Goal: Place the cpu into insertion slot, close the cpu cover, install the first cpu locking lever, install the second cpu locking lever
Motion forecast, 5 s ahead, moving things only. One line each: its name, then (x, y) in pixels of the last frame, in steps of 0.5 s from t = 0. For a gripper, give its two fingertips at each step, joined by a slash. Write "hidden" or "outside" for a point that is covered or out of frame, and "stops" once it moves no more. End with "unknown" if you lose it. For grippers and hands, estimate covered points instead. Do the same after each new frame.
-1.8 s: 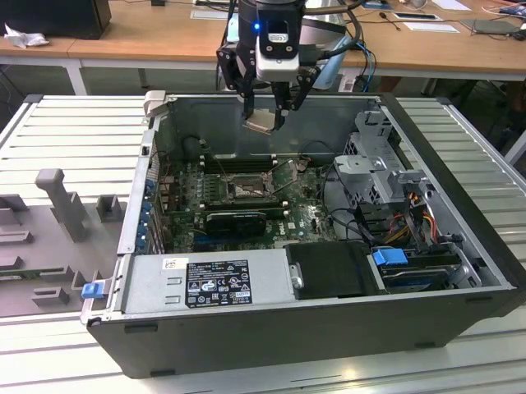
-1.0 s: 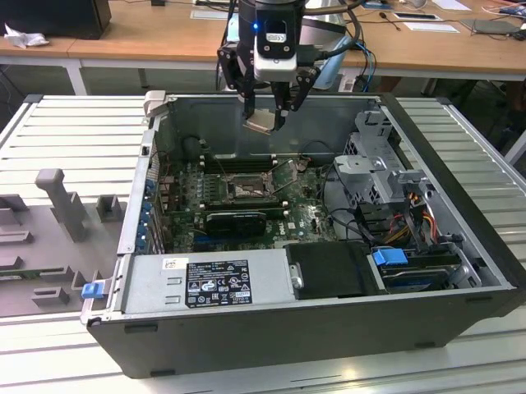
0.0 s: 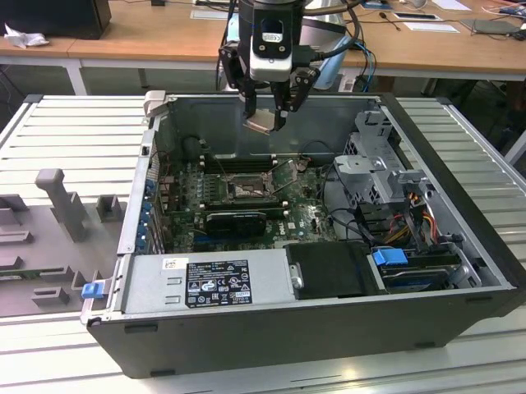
square silver CPU: (262, 121) (262, 122) (262, 122) (263, 122) (263, 123) (264, 123) (264, 123) (265, 126) (265, 130) stops
gripper: (277, 139)/(252, 129) (277, 139)/(252, 129) (277, 140)/(253, 129) (277, 140)/(254, 128) (278, 141)/(256, 128) (278, 142)/(257, 128) (277, 143)/(258, 128) (277, 145)/(259, 131) (277, 150)/(258, 135) stops

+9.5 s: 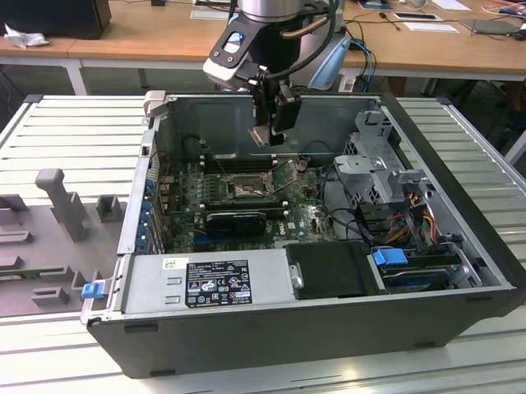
square silver CPU: (267, 135) (268, 136) (268, 137) (269, 139) (269, 145) (268, 152) (267, 156) (267, 161) (266, 165) (266, 168) (266, 170)
gripper: (275, 156)/(264, 139) (275, 157)/(265, 139) (274, 158)/(266, 140) (273, 160)/(268, 142) (272, 167)/(267, 148) (271, 173)/(267, 155) (271, 178)/(266, 160) (270, 183)/(266, 165) (270, 188)/(266, 169) (270, 190)/(265, 172) (269, 193)/(265, 174)

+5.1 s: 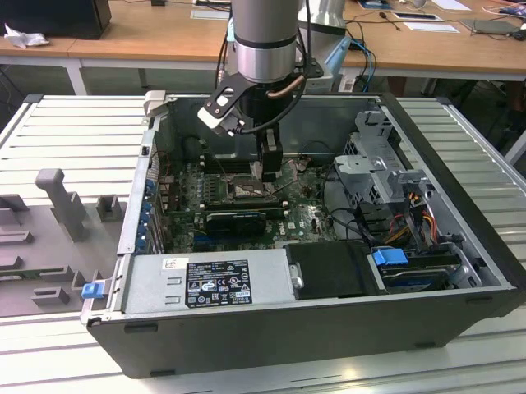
square silver CPU: (265, 170) (265, 173) (264, 175) (261, 176) (260, 177) (256, 178) (253, 179) (250, 180) (249, 180) stops
gripper: (269, 193)/(265, 175) (269, 196)/(265, 178) (267, 197)/(263, 180) (264, 198)/(261, 180) (263, 199)/(259, 181) (260, 198)/(256, 181) (254, 199)/(251, 182) (252, 201)/(249, 184) stops

